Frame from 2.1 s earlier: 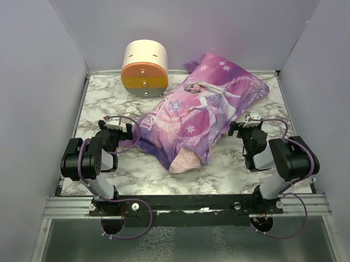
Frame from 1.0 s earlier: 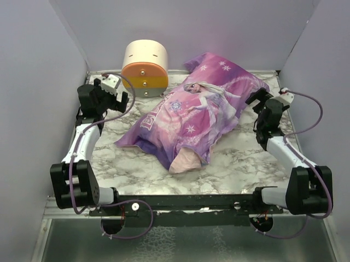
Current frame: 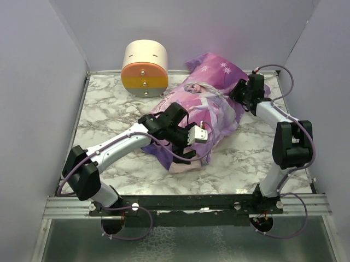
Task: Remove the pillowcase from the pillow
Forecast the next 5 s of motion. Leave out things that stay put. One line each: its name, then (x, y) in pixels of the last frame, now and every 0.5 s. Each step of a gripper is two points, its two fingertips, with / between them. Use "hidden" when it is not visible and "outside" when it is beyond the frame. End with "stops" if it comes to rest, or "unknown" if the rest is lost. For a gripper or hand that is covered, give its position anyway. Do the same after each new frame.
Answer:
pink and purple pillowcase: (197, 112) (198, 111) (191, 111) (186, 111) (182, 121) (183, 120) (183, 120) (181, 115) (187, 113) (191, 135) (190, 143)
robot's left gripper: (191, 145)/(190, 163) (176, 156)/(176, 156) (148, 156)/(148, 156) (133, 146)/(136, 159) (145, 132)/(149, 145) (129, 149)/(129, 164) (124, 149)/(126, 161) (125, 140)/(125, 140) (121, 116)/(121, 117) (109, 91)/(110, 92) (121, 98)/(133, 110)
robot's right gripper: (229, 95)/(236, 98) (241, 108)/(242, 108) (236, 67)/(251, 75) (226, 87)/(238, 91) (228, 113)/(236, 117) (236, 115)/(251, 126) (234, 139)/(248, 151) (229, 124)/(233, 129) (242, 117)/(243, 118) (278, 101)/(279, 101) (238, 93)/(247, 100)

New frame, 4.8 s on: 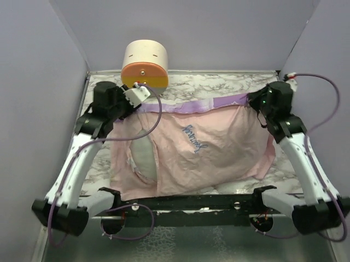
pink and purple pillowcase: (189, 146) (191, 137) (191, 135) (191, 135) (191, 135) (191, 136) (191, 136) (191, 135) (160, 110) (148, 100) (168, 115)
white pillow: (190, 147) (192, 132) (192, 130) (192, 130) (192, 130) (192, 131) (192, 132) (192, 132) (163, 101) (153, 92) (176, 109)
robot's left gripper: (123, 98)/(129, 106) (109, 80)/(126, 93) (123, 119)/(137, 122) (128, 128)/(136, 127) (129, 129)/(130, 129) (117, 129)/(119, 128) (122, 131)/(131, 130) (128, 128)/(128, 128) (108, 38)/(108, 38) (96, 7)/(96, 7) (148, 61)/(150, 62)
robot's right gripper: (251, 94)/(251, 95) (239, 70)/(256, 81) (199, 91)/(218, 90) (156, 101)/(173, 92) (140, 112)/(155, 101) (146, 115)/(161, 104) (143, 123)/(155, 111) (145, 115)/(146, 115) (150, 66)/(151, 66) (163, 60)/(164, 59) (195, 96)/(195, 96)

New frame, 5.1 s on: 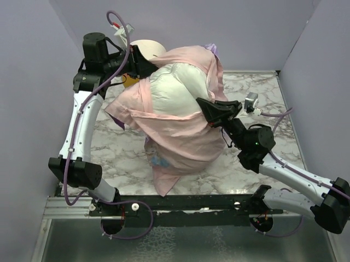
pink and purple pillowcase: (174, 120) (178, 126) (173, 117) (167, 115) (167, 116) (169, 115) (170, 113) (172, 116) (172, 118) stops
white pillow: (183, 115) (185, 117) (180, 107) (173, 105) (174, 106) (175, 106) (176, 105) (177, 108) (177, 110) stops
robot's left gripper: (156, 68)/(158, 68) (166, 89)/(172, 92) (134, 54)/(152, 58) (103, 37)/(129, 47) (147, 62)/(162, 72) (156, 77)/(157, 77) (160, 64)/(160, 64) (161, 68)/(161, 69) (161, 71)/(161, 72) (162, 67)/(162, 68) (138, 29)/(155, 51)
robot's right gripper: (198, 98)/(198, 97) (192, 95)/(192, 95) (188, 81)/(189, 81) (178, 72)/(179, 72) (176, 77)/(177, 76) (176, 80)/(181, 78) (181, 48)/(200, 32) (164, 71)/(180, 55) (164, 81)/(178, 64) (164, 72)/(165, 71) (170, 79)/(170, 78)

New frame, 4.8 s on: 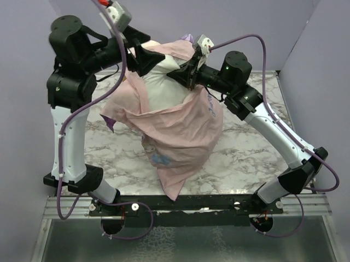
pink and purple pillowcase: (172, 118) (174, 120) (168, 126) (163, 132) (166, 137) (176, 132) (183, 120) (184, 116) (186, 117) (187, 119) (182, 124)
white pillow: (177, 110) (179, 114) (171, 121) (163, 127) (173, 123) (188, 110) (189, 97) (189, 92) (190, 95) (190, 98) (190, 100)
robot's left gripper: (151, 37)/(164, 55) (142, 48)/(154, 66) (141, 55)/(152, 70) (148, 61)/(152, 66) (155, 71)/(159, 73) (141, 57)/(160, 69) (103, 28)/(133, 42) (131, 49)/(153, 61) (137, 51)/(157, 63) (134, 56)/(137, 58) (119, 49)/(123, 50)
robot's right gripper: (168, 72)/(168, 71) (173, 80)/(174, 79) (162, 92)/(162, 90) (138, 119)/(138, 118) (156, 127)/(157, 125) (192, 80)/(193, 79) (195, 50)/(196, 50) (185, 47)/(186, 46) (186, 51)/(187, 50) (188, 65)/(190, 65) (201, 67)/(203, 66)

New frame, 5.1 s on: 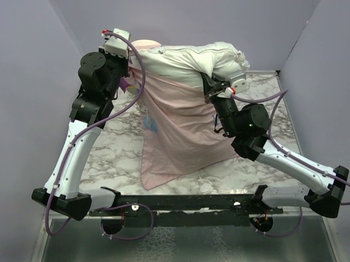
pink and purple pillowcase: (182, 124) (199, 140) (199, 131) (195, 120) (191, 108) (178, 111) (174, 112) stops
white pillow: (190, 100) (207, 107) (209, 96) (203, 83) (198, 70) (181, 79) (170, 83) stops
robot's left gripper: (121, 50)/(125, 52) (153, 111)/(163, 123) (136, 55)/(158, 76) (160, 65)/(178, 76) (166, 31)/(167, 32) (134, 51)/(157, 67) (109, 51)/(137, 72) (142, 47)/(158, 69) (150, 64)/(151, 65) (144, 61)/(145, 62) (145, 62)/(146, 62)
robot's right gripper: (204, 68)/(206, 67) (232, 63)/(233, 63) (231, 50)/(232, 50) (215, 51)/(217, 51) (207, 30)/(208, 30) (190, 53)/(192, 53) (169, 53)/(171, 53) (161, 63)/(162, 62) (189, 64)/(203, 55) (208, 85)/(219, 83) (205, 83)/(215, 78)

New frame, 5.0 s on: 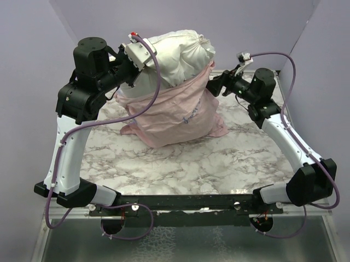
pink and purple pillowcase: (173, 115) (173, 115) (175, 114) (164, 117) (162, 120) (162, 119) (162, 118) (181, 112) (194, 111) (193, 118) (192, 124)
white pillow: (171, 86) (171, 86) (172, 78) (163, 76) (163, 79) (165, 79) (167, 78) (187, 75) (200, 77) (199, 84) (199, 89)
robot's left gripper: (145, 62)/(146, 62) (145, 61)/(145, 62) (135, 43)/(136, 43) (134, 39)/(135, 39) (149, 45)/(150, 46) (155, 53)/(156, 54) (149, 50)/(165, 66) (126, 74)/(147, 91) (127, 108)/(142, 120) (145, 105)/(156, 116) (157, 115)/(161, 120)
robot's right gripper: (204, 82)/(213, 78) (208, 88)/(208, 87) (219, 114)/(219, 114) (226, 89)/(239, 91) (180, 70)/(195, 52) (162, 70)/(172, 41) (159, 65)/(160, 64) (203, 52)/(204, 51) (208, 60)/(209, 59) (207, 67)/(208, 67) (208, 72)/(209, 71)

